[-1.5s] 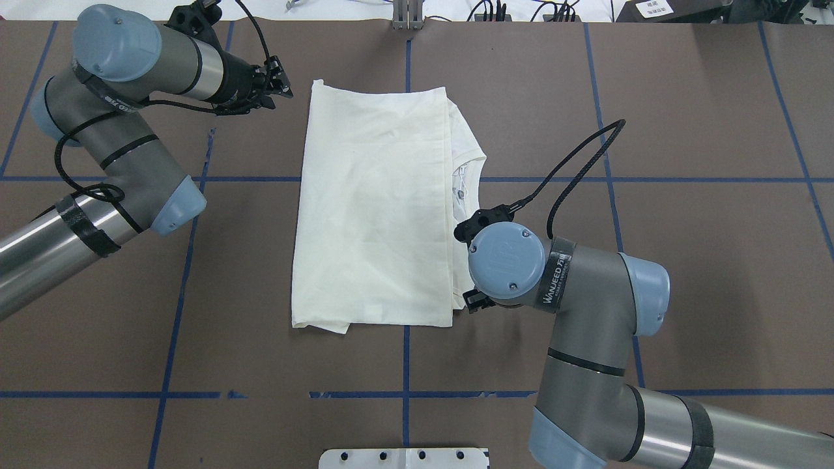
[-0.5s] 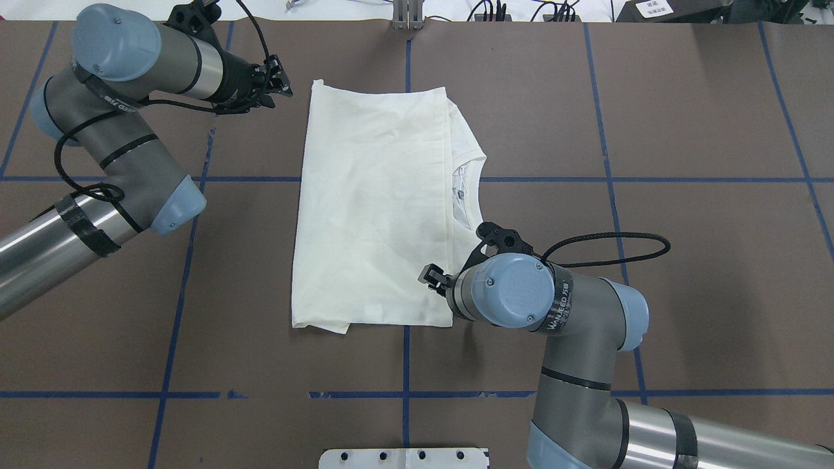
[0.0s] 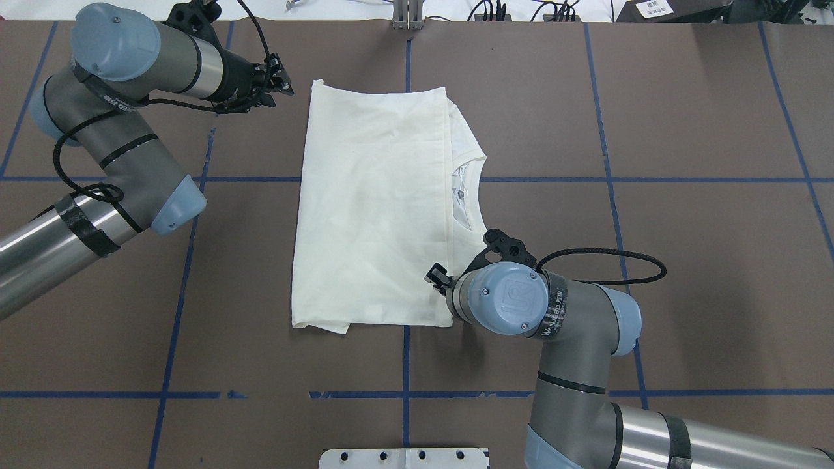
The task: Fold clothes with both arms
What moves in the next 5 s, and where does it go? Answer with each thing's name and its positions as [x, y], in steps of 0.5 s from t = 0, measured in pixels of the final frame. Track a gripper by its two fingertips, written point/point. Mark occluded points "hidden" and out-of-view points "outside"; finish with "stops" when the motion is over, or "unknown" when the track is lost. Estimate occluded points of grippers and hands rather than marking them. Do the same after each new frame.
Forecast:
cream T-shirt: [382, 207] [382, 208] [382, 208] [383, 210] [389, 214] [390, 215] [390, 215] [391, 229] [394, 261] [399, 268] [404, 251]
robot's left gripper: [274, 101]/[291, 90] [274, 101]/[291, 90] [275, 102]/[292, 91] [290, 195]/[308, 182] [291, 305]/[313, 288] [299, 341]/[320, 324] [306, 333]/[313, 327] [306, 321]/[307, 321] [313, 355]/[314, 355] [320, 387]/[321, 386] [312, 293]/[313, 293]
robot's right gripper: [438, 285]/[469, 309] [442, 293]/[460, 307] [446, 299]/[447, 300] [450, 299]/[451, 300] [458, 302]/[460, 303] [458, 302]/[459, 302] [458, 301]/[459, 302] [458, 301]/[459, 302] [472, 319]/[473, 320] [485, 330]/[486, 331] [474, 226]/[475, 227]

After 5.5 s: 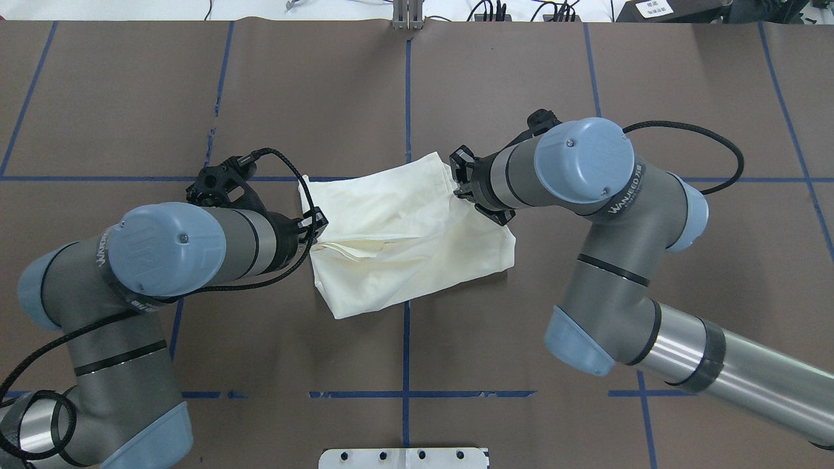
cream T-shirt: [409, 236] [406, 229] [397, 221] [394, 216] stops
robot's left gripper: [311, 239]/[312, 239] [310, 213]/[310, 213] [301, 167]/[302, 166] [284, 171]/[306, 159] [287, 222]/[287, 222] [317, 256]/[317, 256] [329, 252]/[329, 252] [323, 235]/[323, 235] [333, 234]/[333, 234] [364, 269]/[364, 269] [332, 261]/[332, 261]
robot's right gripper: [459, 192]/[460, 193] [443, 172]/[444, 173] [434, 154]/[435, 155] [433, 151]/[434, 151] [434, 149]/[435, 150] [432, 144]/[433, 145] [432, 141]/[432, 142] stops

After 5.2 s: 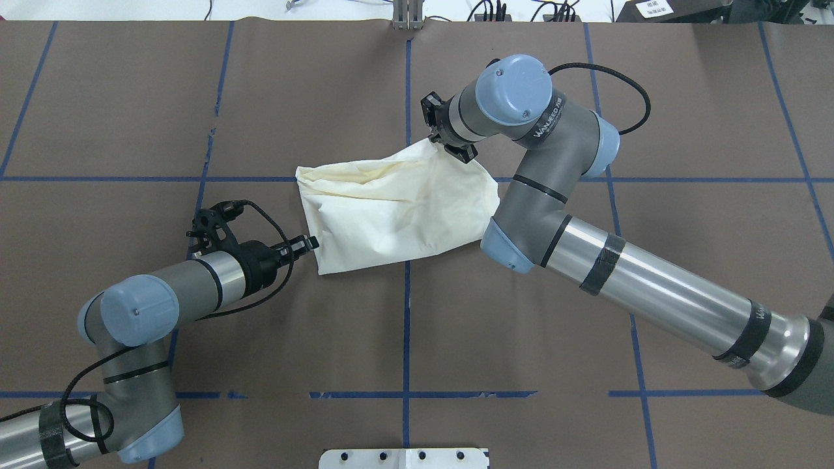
robot's left gripper: [318, 242]/[318, 242] [320, 211]/[320, 211] [338, 216]/[338, 216] [352, 242]/[352, 242] [352, 273]/[352, 272] [325, 292]/[325, 292] [319, 268]/[319, 268] [286, 200]/[286, 200] [135, 136]/[136, 136] outside outside
robot's right gripper: [433, 137]/[433, 138] [432, 136]/[433, 136] [432, 135]/[433, 136] [432, 135]/[433, 136] [434, 136]/[435, 137] [439, 137]/[440, 139] [457, 95]/[482, 122] [543, 74]/[579, 105] [705, 82]/[753, 91] outside outside

